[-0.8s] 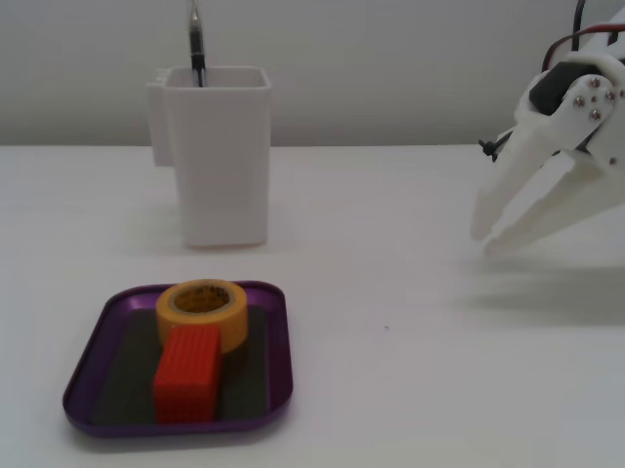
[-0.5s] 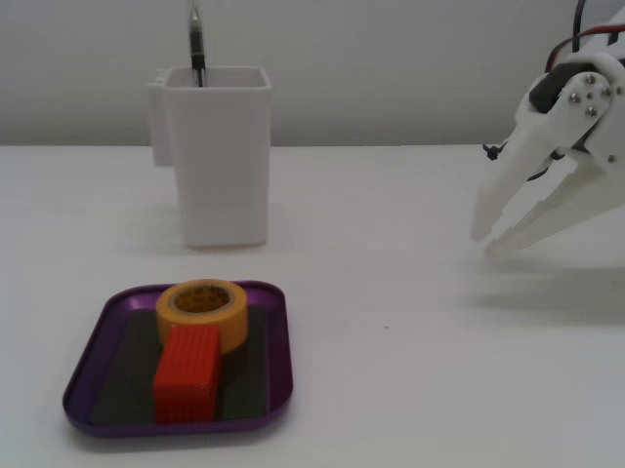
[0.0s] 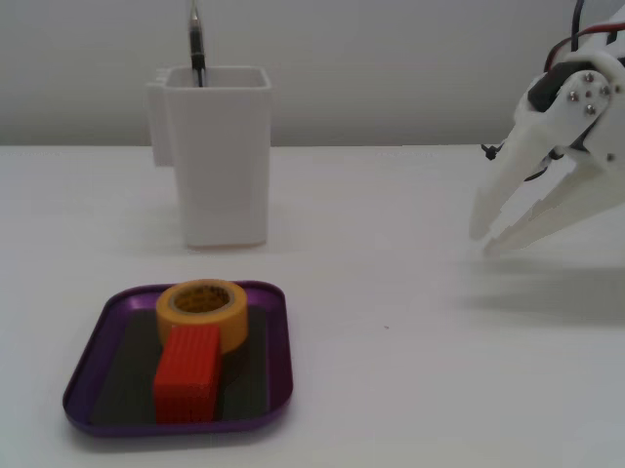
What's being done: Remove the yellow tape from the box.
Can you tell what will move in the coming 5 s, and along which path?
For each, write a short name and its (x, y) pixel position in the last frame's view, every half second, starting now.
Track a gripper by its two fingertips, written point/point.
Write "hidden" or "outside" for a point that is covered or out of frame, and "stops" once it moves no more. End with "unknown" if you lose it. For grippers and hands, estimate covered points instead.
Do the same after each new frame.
yellow tape roll: (201, 317) (201, 317) (201, 317) (201, 317) (201, 317) (201, 317) (204, 318) (210, 311) (242, 227) (298, 151) (344, 226)
white robot gripper: (474, 238)/(484, 254) (452, 140)/(463, 158) (312, 208)/(366, 228) (199, 262)/(287, 285) (194, 265)/(282, 289) (189, 269)/(277, 292) (188, 289)/(276, 312) (207, 304)/(272, 324) (257, 224)/(291, 249) (313, 145)/(348, 174) (358, 220)/(392, 239)

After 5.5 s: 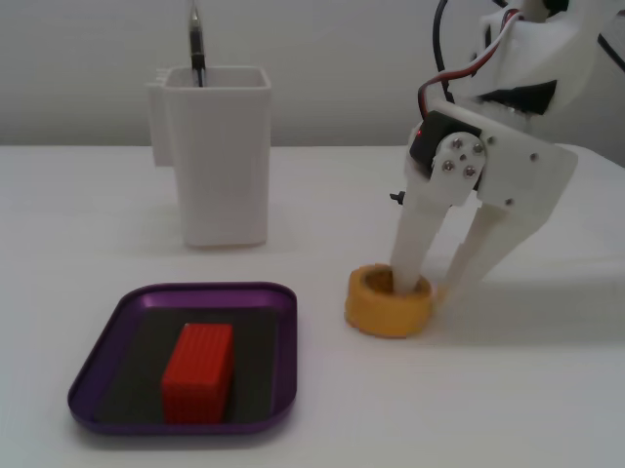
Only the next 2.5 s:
white robot gripper: (403, 295)/(436, 305) (415, 195)/(463, 242) (431, 137)/(490, 207) (461, 236)/(513, 272) (486, 254)/(514, 272) (486, 254)/(514, 272)

